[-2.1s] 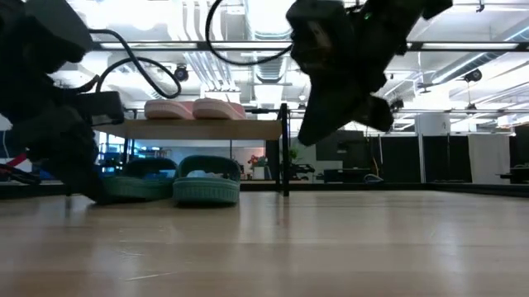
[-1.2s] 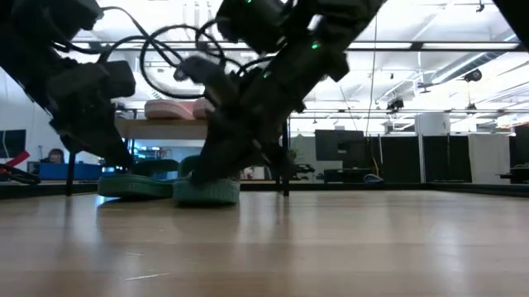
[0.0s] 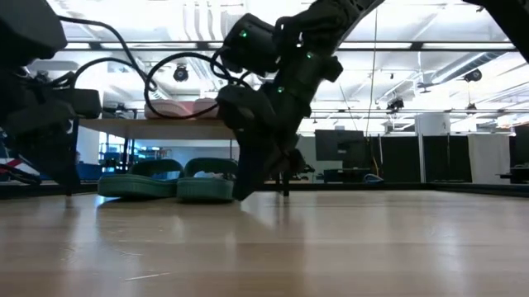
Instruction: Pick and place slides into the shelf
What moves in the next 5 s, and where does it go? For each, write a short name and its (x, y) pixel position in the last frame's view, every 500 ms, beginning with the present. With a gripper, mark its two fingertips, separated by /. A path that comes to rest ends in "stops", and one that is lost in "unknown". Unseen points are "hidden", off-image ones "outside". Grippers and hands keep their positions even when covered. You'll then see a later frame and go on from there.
green slide sandal: (141, 180) (141, 180) (141, 180) (147, 180) (156, 180) (156, 180) (157, 180) (157, 180) (159, 180) stops
robot's left gripper: (80, 185)/(80, 185) (83, 183)/(83, 183) (94, 177)/(94, 177) (122, 194)/(122, 194) (129, 197)/(129, 197) (123, 176)/(123, 176) (125, 155)/(125, 155) (133, 148)/(133, 148) (132, 174)/(132, 174) (143, 185)/(143, 185) (163, 53)/(163, 53)
robot's right gripper: (235, 197)/(235, 197) (205, 191)/(205, 191) (198, 183)/(198, 183) (196, 180)/(196, 180) (203, 188)/(203, 188) (185, 179)/(185, 179) (193, 196)/(193, 196) (180, 183)/(180, 183) (174, 149)/(174, 149) (176, 144)/(176, 144) (203, 70)/(203, 70)

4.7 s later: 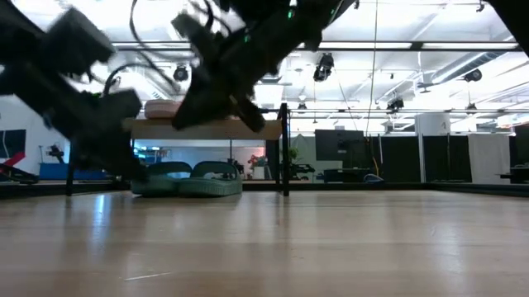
robot's left gripper: (149, 175)/(150, 175) (152, 10)/(152, 10) (106, 13)/(106, 13) outside outside outside (107, 14)/(107, 14) (119, 68)/(119, 68) (135, 82)/(135, 82) stops
robot's right gripper: (173, 126)/(173, 126) (257, 22)/(257, 22) (348, 42)/(348, 42) outside (411, 1)/(411, 1) (428, 14)/(428, 14) (428, 14)/(428, 14) (427, 20)/(427, 20) (429, 36)/(429, 36) (423, 51)/(423, 51) (423, 51)/(423, 51)

